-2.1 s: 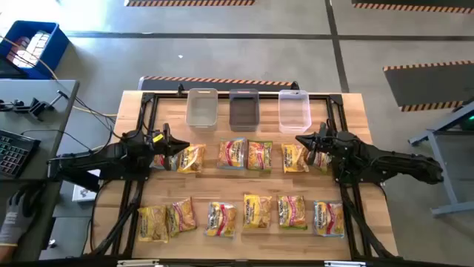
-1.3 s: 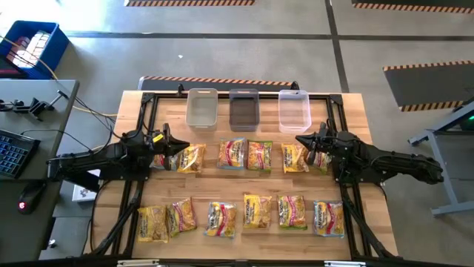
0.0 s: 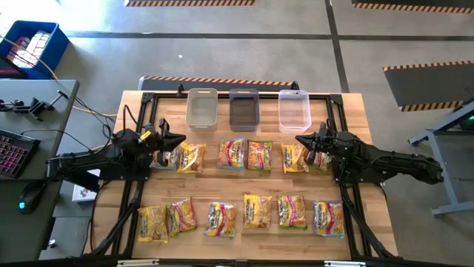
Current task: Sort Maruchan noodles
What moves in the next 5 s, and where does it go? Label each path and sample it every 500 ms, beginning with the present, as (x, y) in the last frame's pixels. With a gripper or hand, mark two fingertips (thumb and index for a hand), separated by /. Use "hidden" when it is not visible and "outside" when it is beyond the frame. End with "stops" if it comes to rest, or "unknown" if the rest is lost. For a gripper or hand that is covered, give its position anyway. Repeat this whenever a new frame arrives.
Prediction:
blue-edged noodle packet: (164, 156) (164, 156) (164, 156) (164, 156) (165, 156) (164, 158) (174, 152) (189, 132) (202, 89) (207, 89) (207, 91)
robot's left gripper: (186, 138)/(186, 138) (190, 136)/(191, 137) (188, 142)/(189, 144) (176, 139)/(178, 146) (173, 139)/(175, 146) (173, 148)/(173, 151) (175, 143)/(175, 143) (186, 119)/(186, 119) (196, 81)/(196, 81) (199, 82)/(199, 82) (201, 87)/(201, 87)

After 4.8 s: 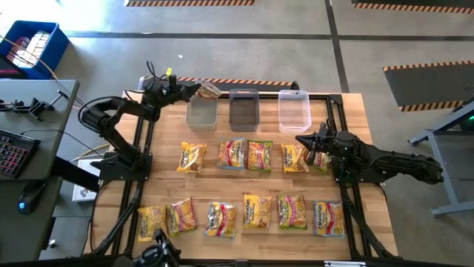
blue-edged noodle packet: (208, 90) (206, 92) (204, 93) (205, 94) (205, 94) (203, 95) (201, 95) (195, 97) stops
hand on the left: outside outside outside outside (169, 259)/(171, 243) (177, 256)/(179, 237) (185, 253)/(187, 231) (179, 254)/(182, 234) (174, 251)/(176, 230) (172, 245)/(171, 222) (170, 243)/(170, 221)
robot's left gripper: (201, 86)/(201, 86) (201, 87)/(201, 88) (193, 81)/(196, 83) (203, 75)/(205, 78) (211, 89)/(211, 96) (212, 88)/(210, 98) (209, 92)/(208, 97) (205, 92)/(205, 92) (201, 80)/(201, 84) (199, 79)/(199, 88) (197, 85)/(197, 88)

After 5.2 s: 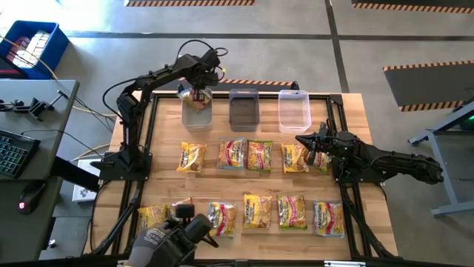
robot's left gripper: (199, 84)/(199, 84) (199, 78)/(199, 78) (201, 80)/(201, 80) (198, 88)/(198, 88) (189, 85)/(191, 88) (187, 74)/(188, 75) (199, 103)/(199, 103) (209, 125)/(209, 125) (211, 132)/(211, 132) (213, 133)/(213, 133) (215, 134)/(215, 134)
robot's right gripper: (296, 137)/(296, 137) (296, 137)/(296, 137) (296, 137)/(296, 137) (296, 137)/(296, 137) (296, 137)/(296, 137) (296, 137)/(296, 137) (296, 137)/(296, 137) (296, 136)/(296, 136) (297, 131)/(297, 131) (301, 125)/(301, 124) (278, 142)/(281, 137)

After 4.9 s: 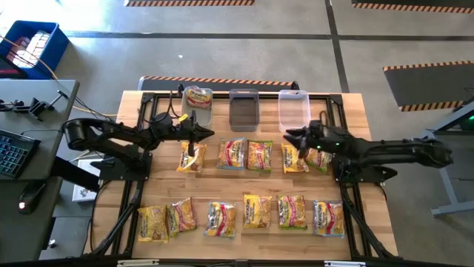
robot's right gripper: (282, 137)/(284, 133) (267, 150)/(273, 146) (263, 155)/(271, 153) (261, 157)/(271, 158) (261, 155)/(267, 156) (264, 156)/(264, 156) (267, 156)/(267, 156) (265, 163)/(271, 161) (261, 163)/(271, 162) stops

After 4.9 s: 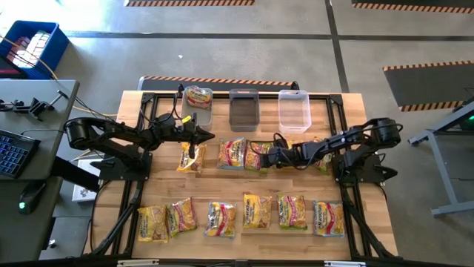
green-edged noodle packet: (257, 156) (257, 156) (256, 156) (254, 154) (253, 153) (255, 152) (256, 136) (247, 108) (240, 93) (242, 94) (244, 95)
robot's right gripper: (261, 163)/(271, 163) (261, 162)/(270, 162) (255, 160)/(264, 160) (253, 159)/(262, 159) (256, 159)/(258, 159) (262, 157)/(263, 157) (267, 140)/(267, 140) (259, 101)/(259, 101) (248, 91)/(248, 91) (250, 89)/(250, 89) (251, 94)/(250, 93)

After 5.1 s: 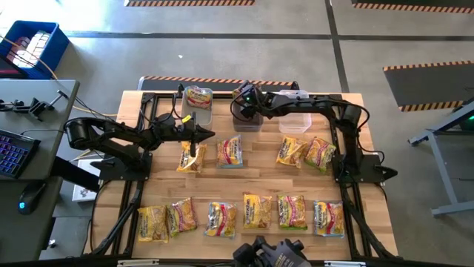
hand on the right: (259, 260)/(264, 245) (260, 258)/(264, 242) (266, 256)/(272, 239) (270, 253)/(276, 237) (265, 254)/(270, 238) (261, 253)/(265, 236) (264, 254)/(267, 237) outside outside outside outside
robot's right gripper: (251, 95)/(249, 92) (251, 94)/(247, 88) (251, 94)/(251, 88) (251, 91)/(251, 90) (243, 92)/(243, 91) (240, 93)/(240, 92) (242, 91)/(242, 90) (246, 98)/(246, 98) (256, 144)/(256, 144) (256, 191)/(256, 185) (249, 204)/(249, 196)

